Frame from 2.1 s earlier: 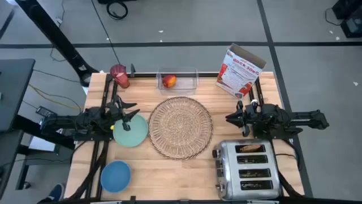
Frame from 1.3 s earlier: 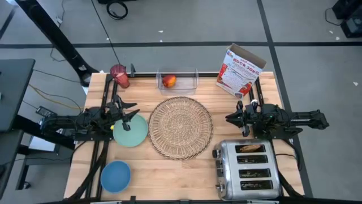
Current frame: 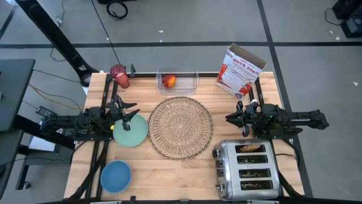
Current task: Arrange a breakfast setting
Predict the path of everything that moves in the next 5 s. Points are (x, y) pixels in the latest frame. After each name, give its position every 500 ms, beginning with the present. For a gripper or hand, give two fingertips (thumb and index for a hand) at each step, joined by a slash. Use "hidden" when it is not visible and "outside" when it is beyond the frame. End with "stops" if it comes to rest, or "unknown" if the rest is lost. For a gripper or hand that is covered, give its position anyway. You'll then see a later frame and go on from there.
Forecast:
blue bowl: (116, 176) (116, 176) (116, 176) (116, 176) (116, 176) (116, 176) (116, 176) (116, 176) (116, 176) (116, 176) (132, 168)
robot's left gripper: (138, 104)/(140, 110) (138, 104)/(140, 110) (135, 101)/(135, 105) (132, 96)/(131, 99) (134, 92)/(133, 96) (142, 119)/(142, 121) (125, 167)/(127, 169) (118, 173)/(125, 175) (126, 178)/(134, 180) (128, 180)/(131, 181) (144, 183)/(145, 183)
robot's right gripper: (225, 119)/(225, 117) (225, 119)/(225, 117) (226, 116)/(226, 114) (232, 102)/(232, 100) (223, 101)/(223, 99) (212, 101)/(212, 99) (205, 108)/(204, 104) (213, 133)/(210, 124) (218, 138)/(215, 129) (221, 127)/(218, 118) (223, 121)/(220, 112)

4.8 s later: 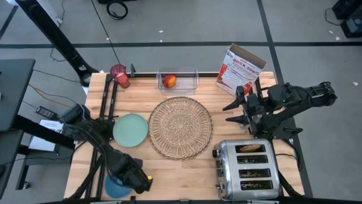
blue bowl: (119, 182) (156, 140) (180, 115) (185, 114) (185, 114) (187, 116) stops
robot's left gripper: (135, 187)/(135, 187) (161, 153)/(161, 153) (180, 125)/(180, 125) (180, 127)/(180, 127) (180, 126)/(180, 126) (181, 124)/(180, 128) (178, 120)/(177, 126) (148, 138)/(151, 144) (136, 139)/(140, 144) (141, 141)/(142, 143) (135, 139)/(135, 139)
robot's right gripper: (225, 120)/(222, 111) (217, 123)/(216, 114) (217, 120)/(218, 112) stops

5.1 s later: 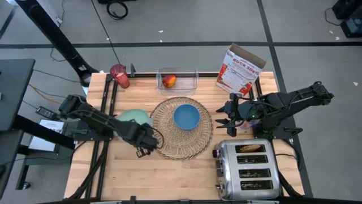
green plate: (134, 125) (160, 141) (166, 142) stops
slice of toast: (250, 148) (250, 148) (250, 148) (250, 148) (250, 148) hidden hidden (251, 147) (237, 138) (187, 142) (178, 141)
robot's left gripper: (139, 140)/(139, 140) (151, 155)/(151, 155) (157, 155)/(156, 156) (159, 155)/(157, 161) (168, 151)/(168, 158) (188, 134)/(190, 141) (174, 110)/(175, 118) (164, 109)/(165, 116) (153, 112)/(156, 118) (139, 108)/(142, 115) (139, 108)/(141, 115)
robot's right gripper: (215, 121)/(216, 112) (215, 120)/(216, 112) (216, 121)/(217, 112) (225, 128)/(224, 119) (251, 151)/(248, 142) (252, 152)/(250, 145) (249, 152)/(248, 150) (255, 146)/(254, 145) (239, 138)/(239, 137) (189, 143)/(189, 142) (168, 143)/(168, 143)

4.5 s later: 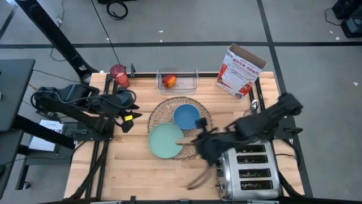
slice of toast: (187, 142) (178, 141) (169, 140) (165, 139) stops
robot's left gripper: (139, 108)/(142, 115) (139, 108)/(141, 115) (139, 108)/(141, 115) (139, 108)/(141, 115) (142, 108)/(142, 116) (148, 105)/(148, 114) (152, 108)/(152, 117) (152, 105)/(152, 114) stops
robot's right gripper: (189, 143)/(189, 142) (168, 143)/(168, 143) (167, 141)/(166, 140) (167, 147)/(165, 142) (179, 137)/(177, 128) (217, 111)/(221, 103) (238, 108)/(243, 102) (253, 106)/(260, 104) (253, 108)/(260, 106) (247, 107)/(253, 105) (246, 107)/(252, 104)

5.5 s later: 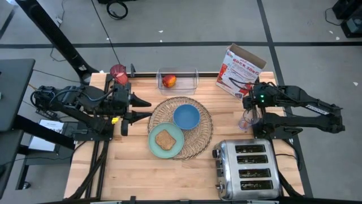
orange-handled spoon: (251, 113) (251, 113) (251, 113) (252, 111) (254, 105) (254, 94) (248, 83) (228, 72) (209, 68) (198, 72) (188, 76)
robot's left gripper: (153, 105)/(153, 114) (153, 105)/(153, 114) (153, 105)/(153, 114) (153, 105)/(153, 113) (153, 104)/(153, 113) (154, 103)/(154, 112) (160, 107)/(160, 115) (175, 99)/(174, 107) (182, 77)/(181, 77) (186, 75)/(184, 70) (182, 84)/(176, 80)
robot's right gripper: (242, 102)/(252, 100) (241, 104)/(250, 102) (242, 104)/(249, 102) (245, 101)/(252, 100) (250, 94)/(256, 93) (249, 83)/(255, 81) (242, 69)/(247, 66) (223, 60)/(226, 55) (210, 58)/(212, 51) (206, 58)/(207, 50) (193, 71)/(191, 62)

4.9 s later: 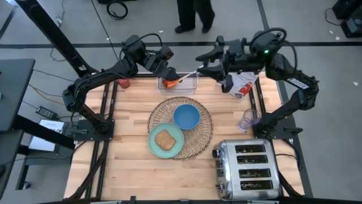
orange-handled spoon: (188, 75) (183, 79) (178, 83) (177, 81) (180, 73) (185, 64) (186, 63) (186, 65) (186, 64) (186, 63) (204, 67)
hand on the left: outside outside outside (139, 10)/(137, 15) (142, 13)/(140, 19) (147, 18)/(145, 25) (149, 17)/(147, 21) (151, 13)/(149, 16) (147, 14)/(145, 17) (140, 19)/(140, 24) (134, 18)/(134, 22)
hand on the right: outside outside (186, 14)/(188, 17) (182, 11)/(184, 15) (179, 16)/(181, 20) (179, 28)/(180, 32) (188, 31)/(190, 35) (191, 29)/(193, 33) (179, 32)/(180, 35) (159, 27)/(161, 31) (153, 23)/(156, 27)
robot's left gripper: (182, 83)/(177, 79) (180, 92)/(169, 91) (177, 93)/(175, 93) (175, 93)/(175, 93) (193, 70)/(193, 70) (191, 63)/(191, 63) (187, 63)/(187, 63) (188, 64)/(188, 64) (188, 64)/(188, 64) (186, 65)/(189, 69) (157, 87)/(162, 97)
robot's right gripper: (196, 70)/(194, 60) (185, 78)/(182, 68) (187, 79)/(183, 70) (192, 81)/(187, 65) (220, 62)/(224, 50) (200, 64)/(206, 62) (185, 61)/(190, 61) (183, 60)/(188, 60) (184, 58)/(185, 58) (185, 57)/(185, 57) (201, 68)/(201, 68)

